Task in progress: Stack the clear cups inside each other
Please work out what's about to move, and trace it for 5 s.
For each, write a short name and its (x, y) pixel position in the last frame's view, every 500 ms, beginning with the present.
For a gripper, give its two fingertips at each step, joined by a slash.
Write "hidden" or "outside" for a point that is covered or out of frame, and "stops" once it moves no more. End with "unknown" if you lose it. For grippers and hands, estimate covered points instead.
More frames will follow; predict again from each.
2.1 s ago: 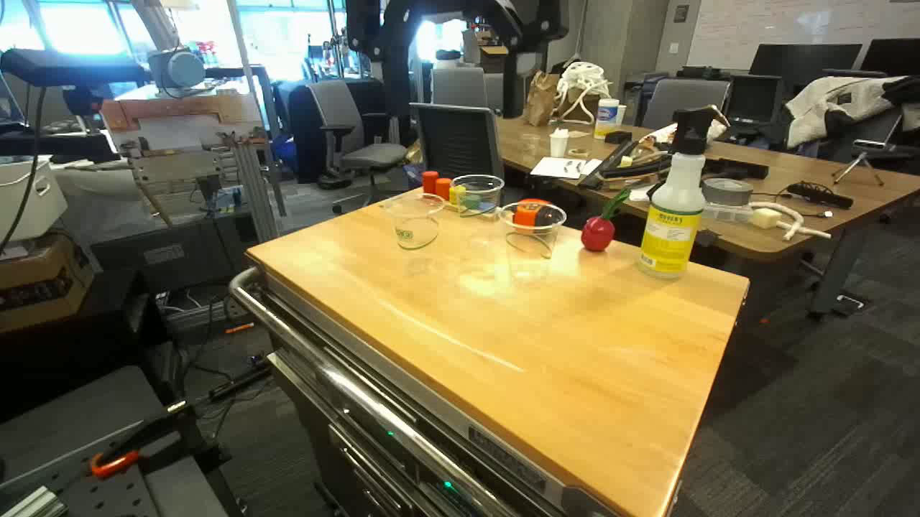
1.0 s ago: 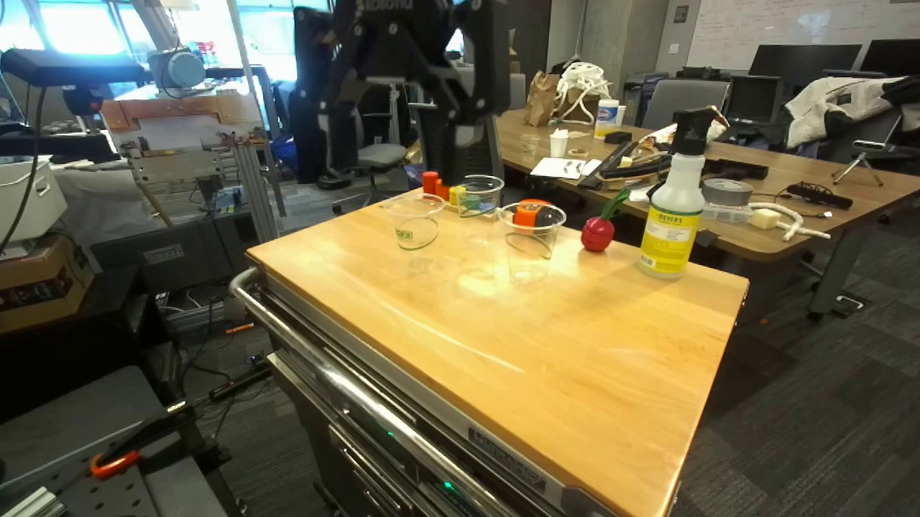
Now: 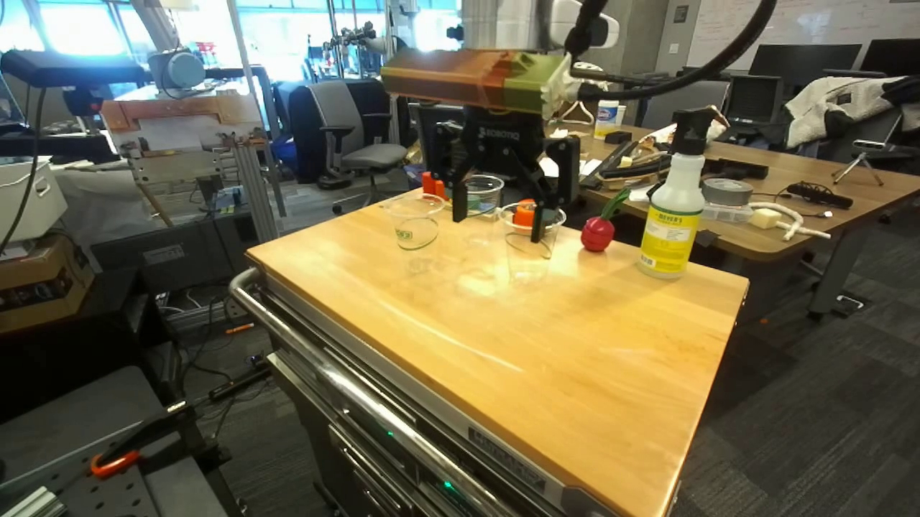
clear plastic cup with green stripe: (529, 243) (529, 243) (533, 245) (537, 247) (537, 248) (505, 218) (439, 166) (368, 140) (376, 162) (394, 165) (400, 179)
gripper: (535, 241)/(461, 224) (575, 216)/(511, 203) (580, 255)/(521, 239) (578, 258)/(548, 251) (566, 238)/(563, 238) (543, 220)/(539, 220) (469, 137)/(465, 137) (396, 124)/(393, 124) (405, 151)/(401, 150) (419, 148)/(416, 148) (430, 163)/(426, 163)

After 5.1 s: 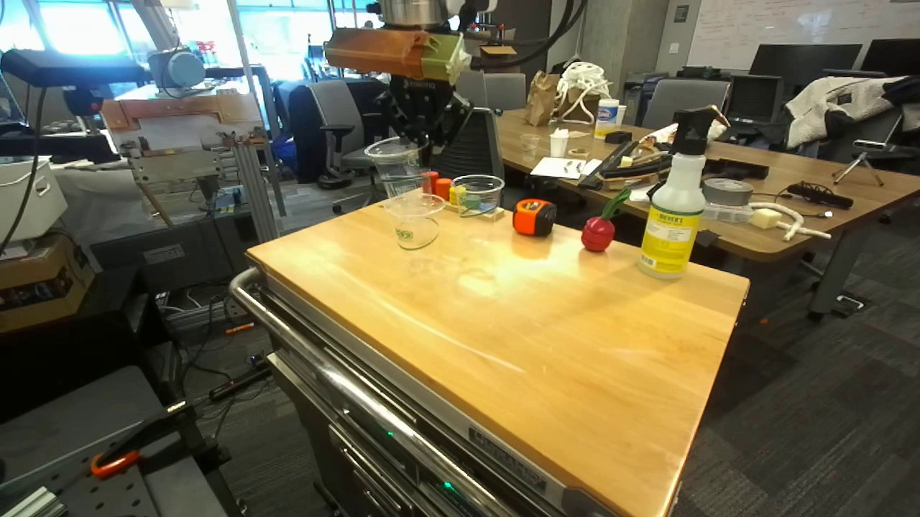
clear plastic cup with green stripe: (401, 181) (405, 204) (415, 231) stops
clear plastic cup with green stripe: (477, 210) (477, 210) (477, 210) (477, 210) (477, 210) (477, 210) (477, 210) (477, 210) (476, 211) (463, 170) (446, 114)
gripper: (430, 168)/(427, 167) (431, 195)/(428, 195) (441, 198)/(413, 192) (461, 179)/(407, 171) (480, 186)/(428, 181) (512, 178)/(462, 174) (522, 185)/(474, 182) (515, 221)/(478, 217) (501, 216)/(494, 215) (485, 200)/(483, 200) (472, 119)/(471, 119)

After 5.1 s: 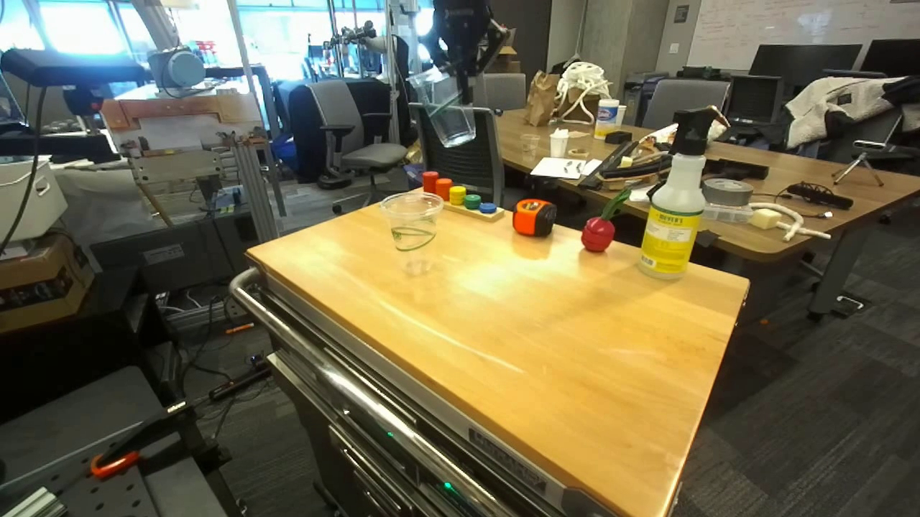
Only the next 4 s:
clear plastic cup with green stripe: (444, 106) (405, 80) (381, 124) (384, 144) (392, 168) (401, 196) (410, 223) stops
gripper: (469, 107)/(467, 107) (431, 64)/(429, 64) (406, 128)/(404, 127) (411, 151)/(409, 150) (413, 168)/(412, 168) (420, 185)/(418, 185) (431, 197)/(409, 191) (458, 181)/(404, 172) (462, 155)/(394, 153)

